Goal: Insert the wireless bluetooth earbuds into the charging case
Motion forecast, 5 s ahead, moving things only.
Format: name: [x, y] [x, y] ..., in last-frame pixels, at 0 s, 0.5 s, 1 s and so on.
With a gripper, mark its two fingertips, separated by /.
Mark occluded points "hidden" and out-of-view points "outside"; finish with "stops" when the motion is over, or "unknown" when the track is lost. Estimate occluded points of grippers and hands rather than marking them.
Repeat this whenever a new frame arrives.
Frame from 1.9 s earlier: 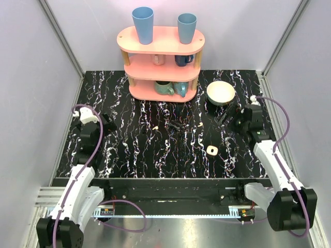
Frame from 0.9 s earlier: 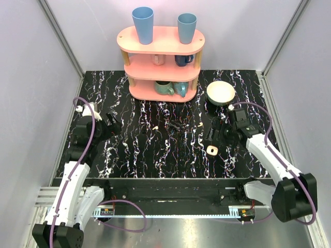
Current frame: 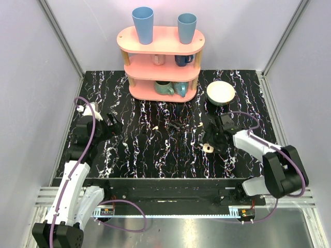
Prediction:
cream earbud charging case: [208, 148] [197, 144] [199, 143] [199, 143] [200, 143] [193, 138] [177, 126] hidden hidden hidden hidden
left gripper: [122, 129]/[111, 114] [122, 129]/[111, 114] [122, 129]/[111, 114] [123, 129]/[112, 114] [123, 129]/[112, 114] [127, 127]/[116, 114] [136, 121]/[125, 116] [146, 126]/[139, 121] [157, 133]/[153, 128] [158, 131]/[156, 125] [160, 129]/[158, 124]
right gripper: [203, 143]/[215, 152] [189, 141]/[202, 149] [193, 147]/[206, 148] [193, 145]/[205, 143] [193, 146]/[205, 142] [189, 139]/[197, 139] [176, 124]/[180, 131] [166, 124]/[169, 131] [157, 129]/[159, 134] stops

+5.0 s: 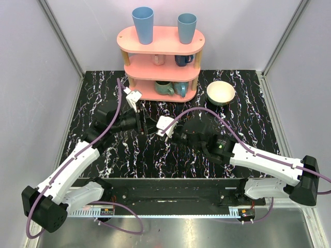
cream earbud charging case: hidden hidden hidden [156, 127] [146, 126] [142, 126] [144, 128] [145, 129] [145, 128] [144, 126] [142, 124]
left gripper: [160, 129]/[158, 124] [160, 130]/[159, 124] [160, 130]/[158, 125] [158, 130]/[155, 125] [148, 131]/[144, 125] [144, 132]/[140, 126] [146, 134]/[141, 128] [147, 135]/[142, 128] [147, 132]/[142, 127] [146, 130]/[141, 125] [145, 129]/[140, 123]
right gripper: [157, 128]/[158, 133] [157, 128]/[158, 133] [158, 128]/[159, 134] [163, 129]/[166, 137] [160, 122]/[170, 137] [151, 130]/[167, 142] [148, 132]/[164, 142] [143, 129]/[160, 139] [140, 123]/[152, 129] [139, 121]/[150, 127] [140, 122]/[148, 126]

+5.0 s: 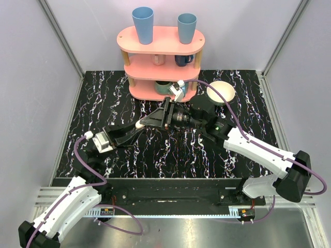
cream earbud charging case: [142, 124] [141, 124] [140, 123] [140, 123] [140, 123] [140, 123] [140, 123] [144, 122] [149, 122] [150, 124] [148, 127]
left gripper: [145, 129]/[140, 123] [145, 129]/[138, 122] [145, 129]/[137, 122] [144, 129]/[137, 122] [144, 129]/[137, 121] [144, 128]/[137, 122] [143, 128]/[138, 123] [147, 127]/[142, 123] [153, 128]/[148, 122] [154, 130]/[148, 123] [153, 134]/[146, 127]
right gripper: [140, 122]/[147, 126] [140, 122]/[147, 125] [139, 121]/[146, 125] [139, 121]/[146, 125] [139, 121]/[146, 125] [139, 121]/[146, 125] [139, 121]/[146, 125] [144, 124]/[151, 126] [153, 127]/[158, 128] stops

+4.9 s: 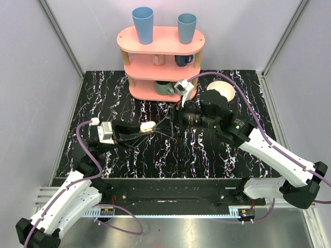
cream earbud charging case: [148, 127] [148, 134] [146, 132] [142, 131] [140, 131] stops
left gripper: [153, 133]/[146, 126] [153, 141]/[147, 134] [150, 139]/[144, 133] [147, 138]/[141, 132] [145, 138]/[139, 133] stops
right gripper: [153, 129]/[157, 129] [152, 120]/[155, 123] [166, 116]/[171, 121] [191, 112]/[199, 120] [197, 111]/[210, 125] [199, 109]/[212, 127] [197, 109]/[207, 127] [198, 109]/[208, 125] [198, 113]/[207, 127] [197, 116]/[205, 127] [197, 118]/[204, 126]

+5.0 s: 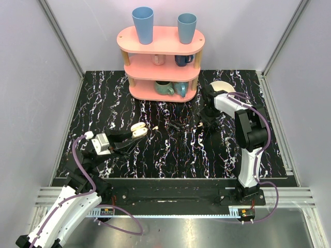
cream earbud charging case: [139, 130] [140, 130] [140, 130] [140, 130] [140, 130] [140, 130] [142, 128] [143, 124] [142, 122] stops
cream wireless earbud: [200, 125] [200, 125] [200, 125] [200, 125] hidden hidden hidden hidden [154, 109] [147, 112] [143, 115]
left gripper: [145, 136]/[138, 132] [145, 137]/[139, 132] [145, 137]/[139, 132] [145, 137]/[139, 132] [146, 137]/[139, 132] [146, 137]/[139, 132] [147, 135]/[141, 130] [148, 131]/[142, 126] [147, 128]/[141, 123] stops
right gripper: [197, 118]/[204, 126] [197, 120]/[204, 126] [197, 121]/[203, 126] [197, 122]/[203, 126] [197, 118]/[201, 122] [197, 111]/[200, 115] [192, 107]/[195, 111] [172, 101]/[175, 104] [153, 109]/[157, 109] [145, 114]/[148, 112] [141, 117]/[145, 114]

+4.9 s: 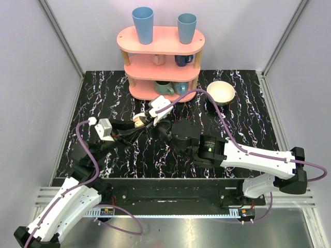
cream earbud charging case: [140, 120] [139, 120] [139, 119] [138, 119] [137, 118] [132, 117] [125, 117] [118, 117] [111, 117] [109, 118] [108, 118]
cream wireless earbud: [143, 115] [142, 115] [143, 116] [142, 117] [140, 118] [136, 117] [129, 117] [122, 117] [116, 116] [114, 116] [113, 116]
left gripper: [145, 127]/[139, 122] [144, 127]/[138, 122] [145, 126]/[138, 122] [144, 125]/[137, 121] [144, 124]/[136, 120] [138, 123]/[131, 120] [131, 123]/[124, 120] [125, 122]/[117, 120] [119, 122]/[111, 121] [116, 122]/[108, 121] [116, 122]/[108, 121]
right gripper: [141, 117]/[145, 114] [141, 117]/[144, 114] [141, 118]/[145, 115] [142, 118]/[146, 116] [144, 118]/[147, 117] [174, 103]/[177, 105] [173, 107]/[180, 116] [160, 108]/[171, 124] [154, 108]/[167, 124] [153, 114]/[163, 127] [152, 118]/[161, 129]

